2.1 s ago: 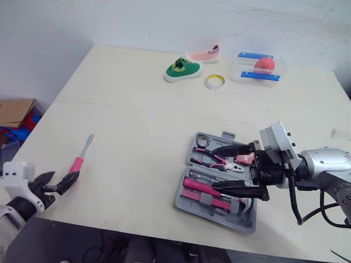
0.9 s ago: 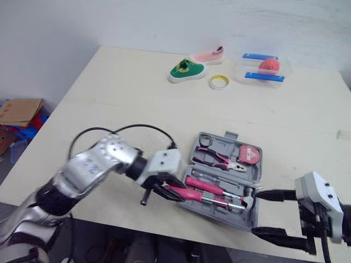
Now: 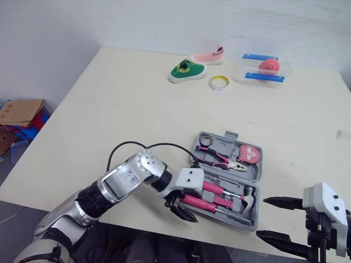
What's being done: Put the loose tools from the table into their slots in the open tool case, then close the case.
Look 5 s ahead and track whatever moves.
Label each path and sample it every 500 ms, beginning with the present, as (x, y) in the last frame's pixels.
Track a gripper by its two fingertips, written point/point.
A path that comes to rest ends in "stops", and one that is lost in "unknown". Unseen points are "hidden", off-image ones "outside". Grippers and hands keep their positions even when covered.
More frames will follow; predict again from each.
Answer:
pink-handled screwdriver: (208, 207) (211, 208) (210, 209) (210, 208) (209, 211) (209, 215) (208, 216) (207, 216) (207, 216) (206, 209) (200, 183)
gray tool case: (222, 181) (223, 182) (219, 184) (223, 184) (221, 184) (219, 185) (218, 186) (217, 185) (217, 185) (217, 178) (215, 153)
left gripper: (202, 196)/(197, 222) (203, 201)/(201, 204) (197, 209)/(195, 213) (171, 174)/(169, 177) (186, 171)/(184, 174) (189, 171)/(186, 174) (183, 162)/(181, 164) (182, 155)/(180, 157) (183, 155)/(182, 158) (185, 150)/(183, 153) (184, 130)/(182, 133)
right gripper: (256, 233)/(263, 201) (253, 231)/(260, 198) (251, 228)/(258, 197) (268, 205)/(281, 190) (257, 190)/(262, 185) (253, 185)/(254, 183) (252, 174)/(263, 169) (250, 166)/(264, 160) (248, 165)/(255, 161) (246, 160)/(248, 157) (249, 144)/(251, 141)

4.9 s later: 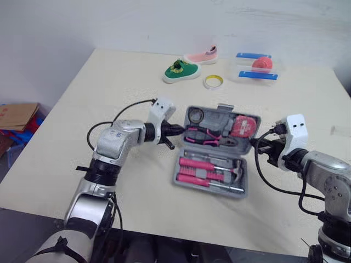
pink-handled screwdriver: (201, 182) (197, 183) (195, 185) (194, 186) (193, 184) (193, 183) (193, 184) (194, 198) (194, 206) (194, 209) (195, 209)
gray tool case: (216, 152) (212, 156) (209, 159) (206, 161) (205, 160) (205, 159) (204, 160) (205, 170) (204, 177) (205, 180) (206, 180)
left gripper: (185, 129)/(183, 131) (179, 134)/(178, 137) (156, 140)/(160, 149) (139, 145)/(147, 158) (153, 144)/(158, 154) (168, 144)/(169, 150) (179, 146)/(177, 148) (178, 157)/(177, 159) (174, 164)/(172, 166) (177, 160)/(174, 162) (183, 150)/(181, 153)
right gripper: (250, 142)/(251, 140) (246, 150)/(248, 146) (244, 169)/(256, 156) (243, 184)/(260, 164) (242, 177)/(253, 163) (241, 170)/(247, 162) (239, 165)/(240, 163) (235, 169)/(236, 167) (243, 179)/(245, 177) (240, 173)/(242, 170) (231, 160)/(233, 157)

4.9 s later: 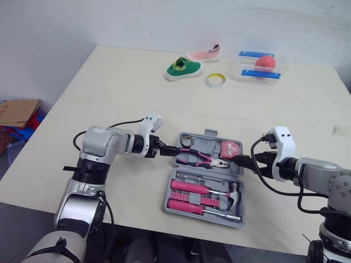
pink-handled screwdriver: (195, 209) (194, 209) (193, 208) (183, 209) (183, 209) (185, 208) (197, 185) (195, 188) hidden hidden hidden
gray tool case: (206, 180) (205, 180) (205, 180) (201, 185) (201, 185) (203, 184) (212, 153) (211, 159) (212, 169) (212, 179) (213, 190)
left gripper: (183, 151)/(180, 153) (186, 149)/(184, 152) (181, 149)/(179, 152) (182, 147)/(180, 150) (182, 147)/(180, 150) (183, 147)/(181, 150) (182, 129)/(180, 131) (179, 135)/(178, 138) (179, 138)/(178, 141) (178, 139)/(177, 142) (178, 141)/(177, 144)
right gripper: (230, 159)/(233, 157) (233, 161)/(235, 158) (231, 160)/(233, 157) (235, 160)/(237, 157) (234, 173)/(236, 170) (239, 173)/(241, 170) (242, 143)/(244, 140) (244, 152)/(247, 149) (239, 174)/(241, 171) (232, 198)/(234, 195) (225, 222)/(227, 219)

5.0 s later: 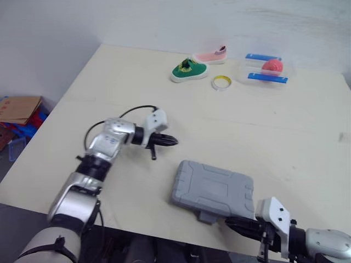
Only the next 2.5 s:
gray tool case: (213, 190) (218, 178) (220, 179) (217, 179) (214, 178) (212, 178)
left gripper: (178, 141)/(177, 144) (194, 161)/(191, 163) (207, 173)/(205, 175) (212, 170)/(210, 173) (201, 166)/(199, 169) (195, 164)/(192, 167)
right gripper: (225, 222)/(227, 219) (243, 190)/(246, 187) (238, 204)/(240, 202) (227, 202)/(229, 198) (241, 201)/(243, 198) (249, 200)/(251, 197)

